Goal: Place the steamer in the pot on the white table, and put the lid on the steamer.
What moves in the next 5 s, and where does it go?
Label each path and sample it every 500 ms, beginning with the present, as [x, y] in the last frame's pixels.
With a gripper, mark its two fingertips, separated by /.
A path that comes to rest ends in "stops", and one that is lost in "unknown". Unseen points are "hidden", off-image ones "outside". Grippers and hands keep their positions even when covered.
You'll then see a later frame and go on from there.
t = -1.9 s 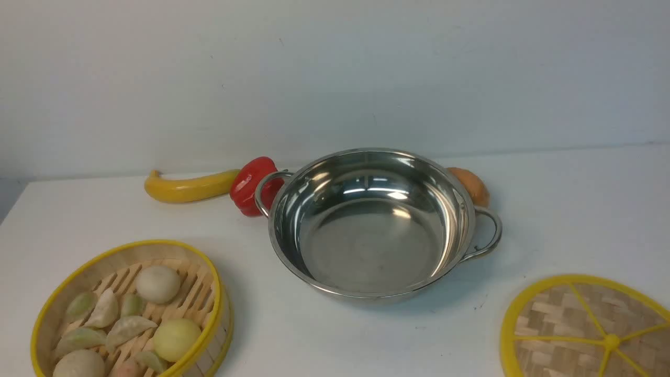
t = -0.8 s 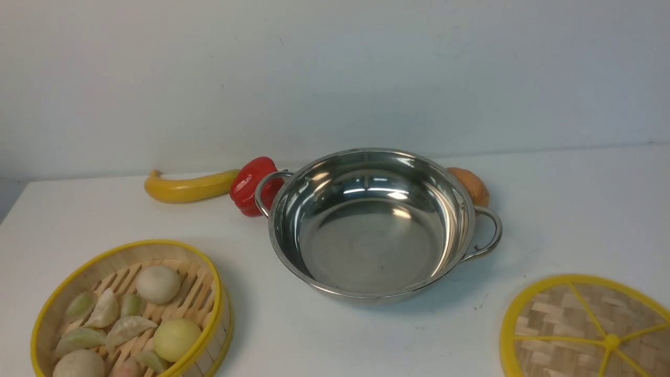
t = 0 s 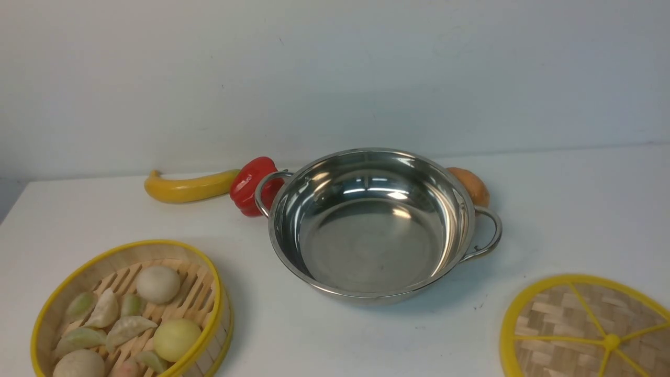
robot's left gripper: outside outside outside outside [122, 248]/[147, 242] [156, 222]/[177, 219] [158, 240]/[179, 241] [86, 227]/[111, 233] [192, 237]/[213, 241] [206, 260]/[237, 261] [218, 263]/[250, 260]

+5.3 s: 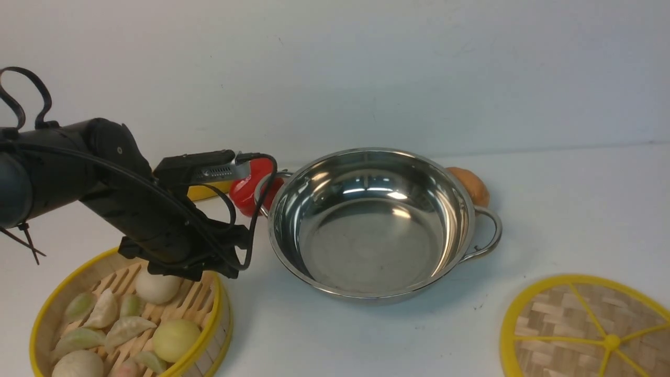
bamboo steamer with dumplings: [132, 319] [133, 319] [134, 319] [134, 319] [134, 319] [135, 318] [135, 318] [135, 318] [135, 318] [134, 305] [133, 305]
robot's left gripper: [217, 259]/[246, 256] [211, 263]/[239, 260] [218, 285]/[245, 282] [232, 287]/[259, 286] [227, 293]/[247, 293] [225, 270]/[244, 270] [226, 281]/[244, 281] [228, 287]/[247, 286] [229, 289]/[247, 289] [231, 294]/[233, 294] [230, 297]/[233, 297]

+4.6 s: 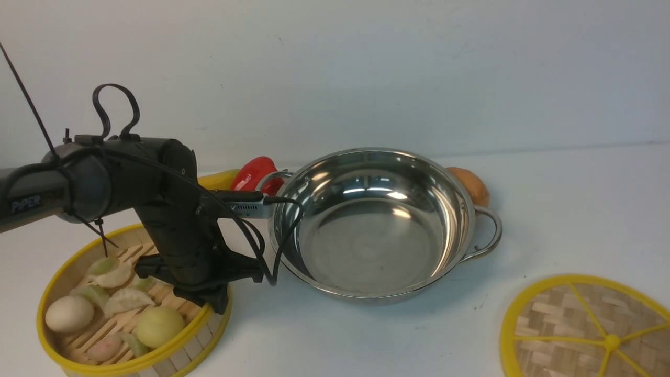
bamboo steamer with dumplings: [134, 302] [133, 306] [137, 272] [141, 239] [146, 205] [184, 196] [213, 161] [267, 160] [312, 179] [331, 175] [346, 181]
robot's left gripper: [231, 294]/[233, 294] [230, 299]/[232, 299] [219, 299]/[222, 299] [212, 255]/[215, 255] [241, 194]/[244, 194] [276, 185]/[278, 185] [298, 177]/[301, 178] [354, 154]/[357, 154] [393, 196]/[396, 197] [403, 199]/[405, 200] [417, 207]/[419, 208]

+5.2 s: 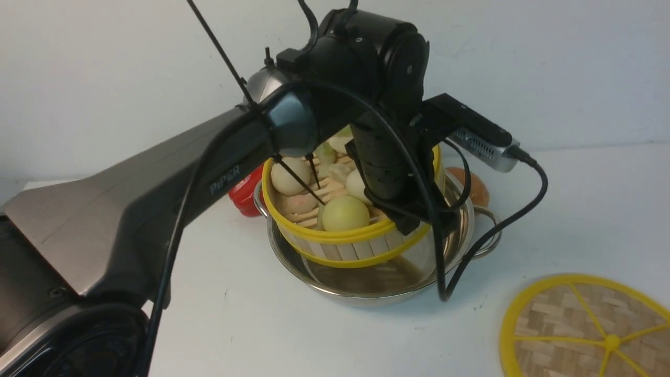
bamboo steamer with dumplings: [352, 190] [355, 200] [359, 210] [363, 218] [367, 221] stops
robot's left gripper: [418, 212]/[420, 214] [415, 230]/[417, 232] [416, 240]/[417, 242] [411, 251]/[412, 253] [415, 257]/[416, 259] [406, 239]/[423, 261] [415, 160]/[440, 185] [397, 33]/[431, 56] [399, 24]/[430, 39] [226, 42]/[256, 56] [8, 295]/[43, 291]

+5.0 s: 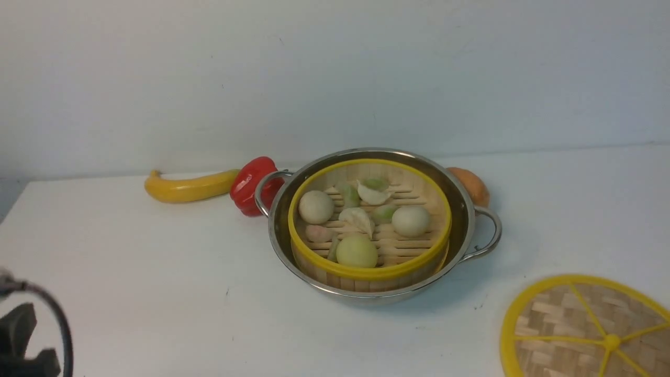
robot's left gripper: [8, 295]/[43, 291] outside outside stops
robot's right gripper: outside outside outside outside outside outside outside [655, 340]/outside [611, 315]/[645, 310] [595, 335]/[626, 326] [604, 333]/[631, 325]

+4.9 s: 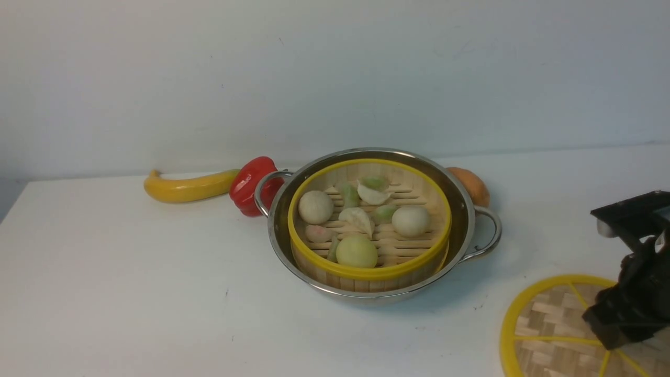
yellow-rimmed woven lid: [609, 347] [609, 347] [609, 347] [609, 347] [611, 349] [613, 301] [526, 255] [439, 209] [384, 186] [378, 196] [374, 205]
robot's right gripper: [606, 334]/[635, 325] [602, 333]/[627, 325] [599, 336]/[624, 329] [599, 340]/[623, 332] [609, 343]/[620, 339] [617, 283]/[628, 279] [577, 173]/[589, 170] [443, 152]/[453, 148] [389, 166]/[398, 161] [384, 178]/[392, 173] [376, 179]/[384, 175]

